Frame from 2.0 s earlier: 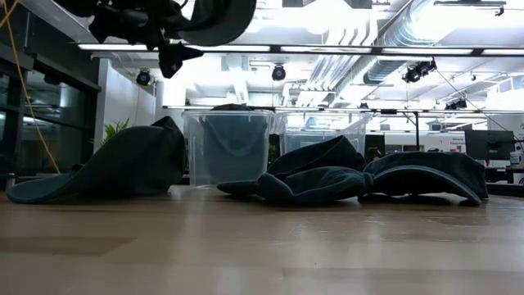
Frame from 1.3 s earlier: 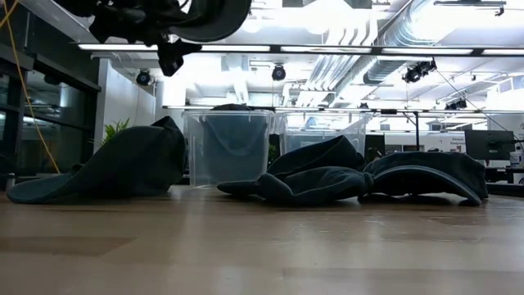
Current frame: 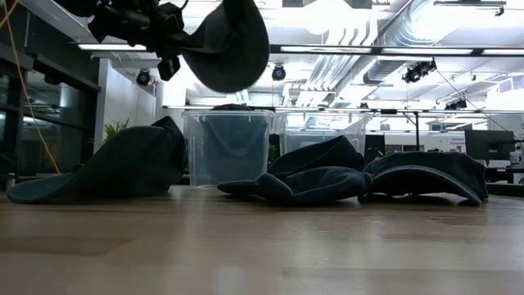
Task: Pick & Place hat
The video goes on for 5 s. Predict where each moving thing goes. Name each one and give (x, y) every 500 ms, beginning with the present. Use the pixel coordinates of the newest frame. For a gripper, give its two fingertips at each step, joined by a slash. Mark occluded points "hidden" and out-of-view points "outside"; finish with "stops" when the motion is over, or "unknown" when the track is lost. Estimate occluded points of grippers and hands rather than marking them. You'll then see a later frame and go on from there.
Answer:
dark baseball cap: (228, 41) (219, 45) (223, 50) (225, 55) (224, 57) (226, 59) (231, 66) (236, 74) (238, 90) (239, 99) (239, 104)
robot's left gripper: (201, 48)/(201, 48) (204, 47)/(204, 47) (207, 46)/(207, 46) (207, 45)/(207, 44) (207, 46)/(207, 46) (207, 47)/(207, 47) (207, 52)/(207, 52) (212, 66)/(212, 66) (213, 79)/(213, 79) (215, 95)/(215, 95) (216, 93)/(216, 93)
robot's right gripper: outside outside (300, 16)/(304, 14) (260, 15)/(262, 12) (233, 4)/outside (226, 28)/(233, 15) (236, 33)/(243, 20) (249, 52)/(255, 40) (253, 63)/(259, 52) (251, 72)/(256, 62) (265, 30)/(271, 23)

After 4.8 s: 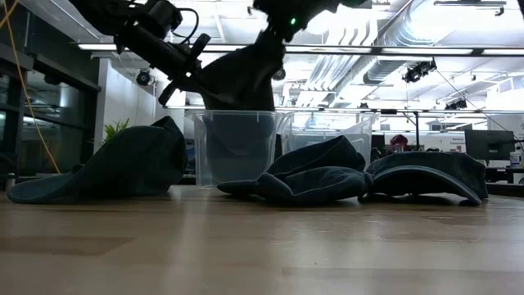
dark baseball cap: (239, 99) (239, 111) (239, 111) (238, 111) (239, 112) (240, 114) (234, 137) (232, 146) stops
robot's left gripper: (215, 94)/(215, 94) (214, 96)/(215, 95) (214, 95)/(215, 95) (214, 95)/(215, 95) (215, 95)/(216, 93) (218, 91)/(219, 89) (215, 95)/(224, 82) (221, 80)/(228, 66) (199, 67)/(202, 60) (167, 83)/(168, 81) (141, 111)/(142, 110)
robot's right gripper: (254, 51)/(259, 42) (275, 4)/(282, 1) (262, 32)/(262, 32) (242, 76)/(242, 76) (246, 78)/(246, 78) (247, 79)/(247, 79) (247, 88)/(247, 88) (251, 84)/(251, 84) (263, 77)/(263, 77) (256, 90)/(256, 90) (238, 88)/(237, 87)

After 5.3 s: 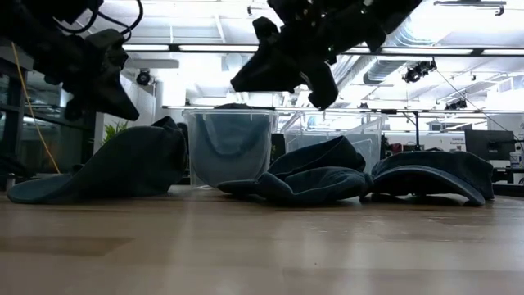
dark baseball cap: (115, 166) (115, 166) (115, 166) (115, 166) (115, 166) (114, 168) (114, 169) (111, 173) (119, 173) (129, 173) (145, 166)
robot's left gripper: (137, 117)/(138, 116) (137, 118)/(138, 116) (135, 128)/(136, 126) (137, 126)/(138, 124) (144, 136)/(145, 134) (155, 138)/(156, 136) (159, 136)/(161, 134) (163, 139)/(164, 137) (164, 137)/(165, 135) (177, 114)/(178, 112) (186, 69)/(187, 67)
robot's right gripper: (236, 83)/(233, 79) (203, 92)/(202, 77) (189, 118)/(184, 104) (184, 121)/(179, 106) (185, 127)/(181, 113) (195, 140)/(187, 126) (195, 141)/(185, 127) (195, 141)/(188, 132) (205, 153)/(204, 152) (226, 174)/(225, 174) (212, 133)/(211, 132)

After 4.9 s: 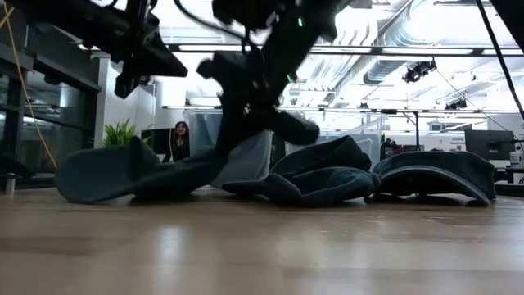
dark baseball cap: (138, 172) (174, 140) (202, 110) (215, 77) (225, 49) (232, 39) (208, 32) (210, 28) (207, 29) (206, 26) (199, 67)
robot's left gripper: (186, 73)/(187, 71) (185, 66)/(185, 63) (185, 66)/(186, 64) (185, 69)/(186, 67) (183, 73)/(190, 56) (192, 70)/(194, 43) (200, 74)/(199, 44) (208, 70)/(203, 37) (210, 68)/(203, 35) (207, 54)/(206, 52) (209, 55)/(209, 55)
robot's right gripper: (220, 149)/(220, 149) (205, 78)/(204, 78) (222, 51)/(222, 51) (227, 8)/(227, 8) outside outside outside outside outside outside outside

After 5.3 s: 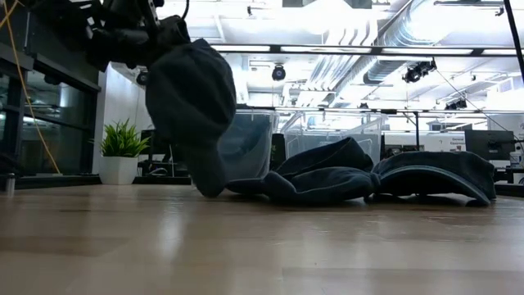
dark baseball cap: (192, 111) (213, 81) (234, 51) (244, 40) (247, 39) (250, 46) (252, 49) (251, 48) (252, 48) (252, 50) (252, 54)
robot's left gripper: (210, 56)/(210, 56) (216, 40)/(216, 40) outside outside outside outside outside outside outside outside outside
robot's right gripper: outside outside outside outside outside outside outside outside (239, 3)/outside (253, 15)/(280, 5) (266, 3)/outside

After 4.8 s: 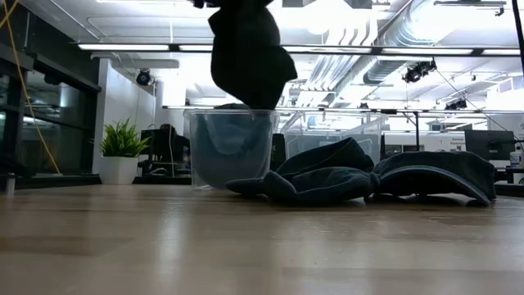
dark baseball cap: (251, 56) (252, 52) (254, 57) (252, 54) (253, 52) (255, 48) (259, 46) (286, 41) (313, 35) (321, 74) (324, 117)
robot's left gripper: (250, 0)/(250, 0) outside outside (253, 3)/(253, 3) (253, 3)/(253, 3) (253, 2)/(253, 2) outside outside (238, 7)/(247, 0) (226, 38)/(235, 32) (223, 44)/(233, 37)
robot's right gripper: (261, 10)/outside (257, 5)/(277, 1) (253, 34)/(275, 28) (270, 4)/outside outside outside outside outside outside (324, 28)/(324, 28) (326, 72)/(326, 72)

